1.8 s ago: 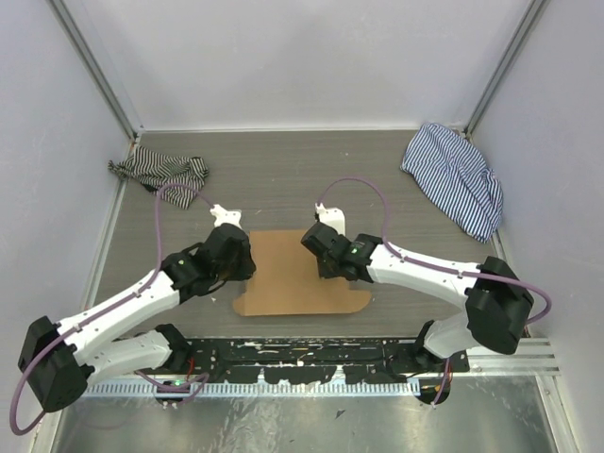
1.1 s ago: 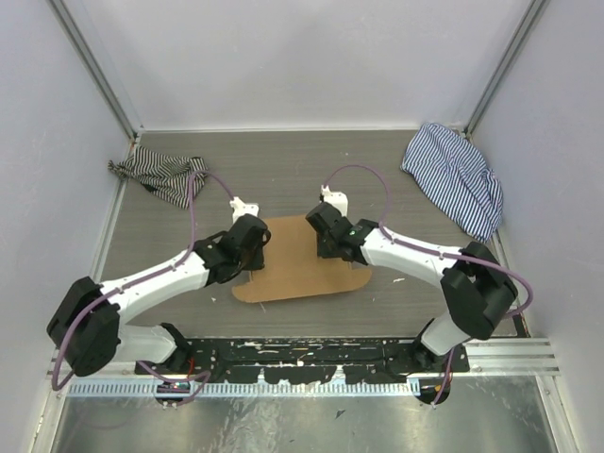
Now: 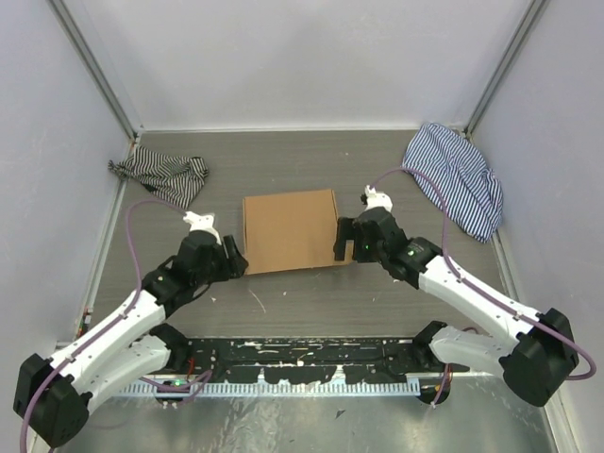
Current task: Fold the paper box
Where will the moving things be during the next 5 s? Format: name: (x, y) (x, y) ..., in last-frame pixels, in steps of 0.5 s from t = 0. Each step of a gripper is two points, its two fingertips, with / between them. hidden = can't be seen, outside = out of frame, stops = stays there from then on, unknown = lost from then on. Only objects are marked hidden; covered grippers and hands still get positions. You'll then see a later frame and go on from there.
robot's left gripper: (228, 264)/(246, 261) (231, 263)/(250, 261) (239, 264)/(257, 263) (239, 263)/(258, 262) (231, 258)/(256, 258) (241, 263)/(266, 265) (245, 266)/(269, 268) (242, 270)/(266, 271) (242, 272)/(266, 273) (242, 270)/(265, 270) (244, 274)/(266, 274)
robot's right gripper: (335, 248)/(367, 247) (327, 254)/(359, 251) (318, 259)/(348, 255) (321, 261)/(351, 255) (321, 260)/(351, 253) (317, 265)/(345, 257) (315, 268)/(343, 261) (315, 268)/(343, 261) (314, 271)/(339, 264) stops

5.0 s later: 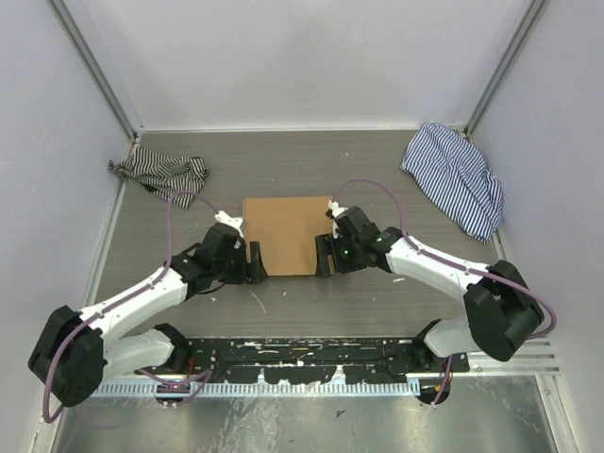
brown cardboard box: (289, 236) (291, 233) (291, 233) (292, 233) (294, 232) (297, 237) (299, 241) stops
robot's left gripper: (244, 275)/(266, 275) (240, 276)/(262, 276) (239, 266)/(247, 265) (254, 266)/(254, 266) (257, 268)/(257, 268) (260, 266)/(260, 266) (235, 243)/(257, 238) (226, 250)/(253, 244) (234, 250)/(260, 245) (239, 250)/(264, 245) (242, 248)/(265, 243)
robot's right gripper: (317, 274)/(340, 268) (322, 273)/(346, 268) (321, 217)/(326, 216) (300, 171)/(300, 171) (295, 192)/(295, 192) (297, 208)/(297, 208) (311, 191)/(327, 190) (323, 239)/(350, 239) (315, 269)/(341, 265) (314, 280)/(338, 272) (322, 290)/(328, 288)

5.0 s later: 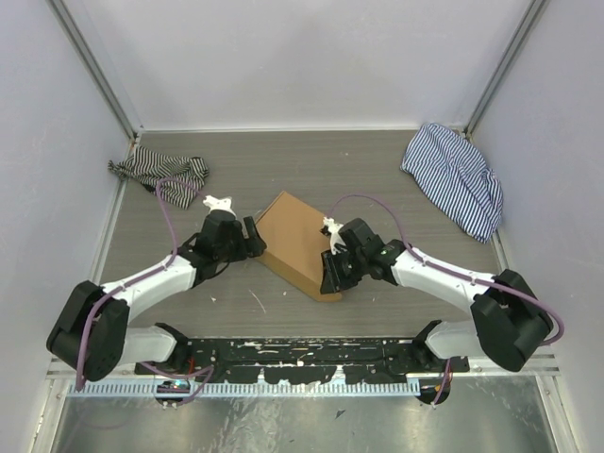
brown cardboard box: (299, 245) (297, 245) (297, 244) (296, 239) (294, 234) (294, 221) (294, 216) (295, 215) (293, 214) (291, 216) (291, 220)
robot's left gripper: (241, 249)/(264, 244) (235, 252)/(258, 248) (230, 229)/(256, 223) (243, 210)/(267, 204) (248, 217)/(271, 212) (245, 223)/(268, 217) (240, 218)/(263, 212) (246, 221)/(269, 215) (242, 219)/(265, 213) stops
robot's right gripper: (321, 291)/(328, 289) (329, 273)/(330, 273) (345, 258)/(346, 258) (353, 271)/(353, 271) (346, 253)/(347, 253) (336, 207)/(342, 208) (339, 215)/(363, 221) (333, 227)/(355, 231) (333, 222)/(352, 225) (328, 230)/(337, 232) (322, 247)/(339, 248)

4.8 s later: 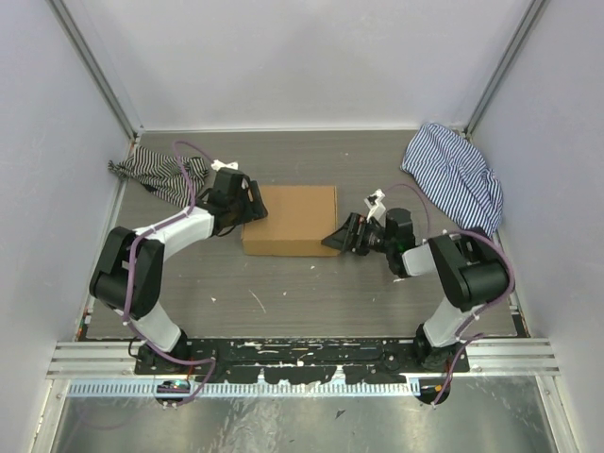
robot's left gripper: (245, 218)/(266, 212) (247, 218)/(267, 212) (247, 218)/(267, 212) (247, 218)/(267, 212) (247, 218)/(266, 212) (240, 221)/(262, 215) (233, 230)/(257, 224) (223, 229)/(248, 222) (209, 236)/(234, 227) (216, 245)/(241, 238) (225, 249)/(249, 242)
robot's right gripper: (323, 241)/(337, 244) (324, 257)/(337, 258) (328, 257)/(337, 258) (332, 257)/(335, 257) (331, 255)/(332, 255) (327, 249)/(330, 250) (331, 241)/(345, 243) (353, 236)/(375, 236) (356, 214)/(386, 215) (337, 227)/(367, 226) (326, 221)/(355, 218)

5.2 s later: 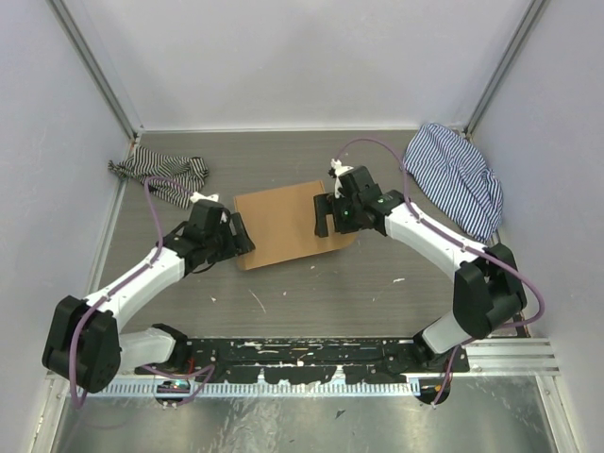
robot's left gripper: (230, 253)/(253, 246) (239, 259)/(261, 252) (244, 261)/(266, 255) (247, 262)/(268, 256) (243, 265)/(265, 260) (239, 264)/(261, 260) (240, 266)/(262, 262) (240, 268)/(261, 264) (240, 271)/(261, 267) (238, 264)/(258, 261) (234, 259)/(254, 255)
robot's right gripper: (318, 231)/(346, 226) (320, 242)/(348, 236) (316, 247)/(342, 242) (316, 254)/(339, 249) (320, 253)/(339, 249) (320, 254)/(340, 250) (321, 257)/(337, 254) (321, 257)/(335, 254) (322, 258)/(335, 255) (331, 253)/(335, 252) (328, 252)/(348, 248)

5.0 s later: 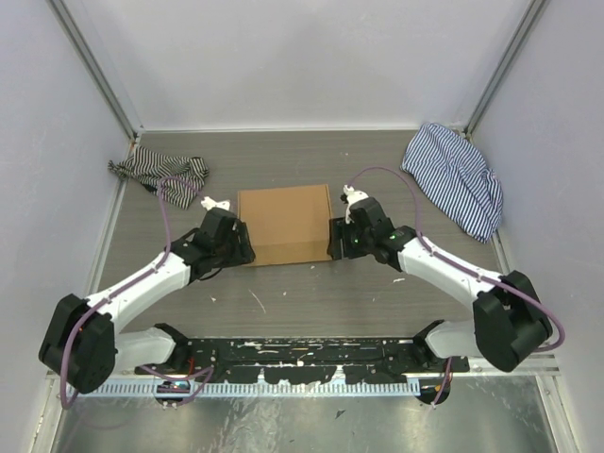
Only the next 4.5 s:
brown cardboard box: (285, 226) (287, 226) (287, 226) (288, 223) (287, 231) (286, 240) (285, 244) (289, 245) (287, 241) (284, 239)
robot's left gripper: (234, 258)/(253, 255) (257, 260)/(257, 260) (262, 271)/(262, 271) (266, 258)/(266, 258) (274, 257)/(274, 257) (277, 275)/(282, 275) (314, 281)/(320, 283) (325, 272)/(334, 275) (313, 272)/(321, 274) (304, 268)/(323, 275)
robot's right gripper: (329, 251)/(348, 247) (316, 169)/(316, 169) (296, 176)/(298, 175) (288, 186)/(289, 186) (289, 197)/(290, 196) (277, 211)/(278, 210) (283, 210)/(284, 209) (284, 213)/(285, 213) (287, 210)/(288, 210) (295, 202)/(311, 199)

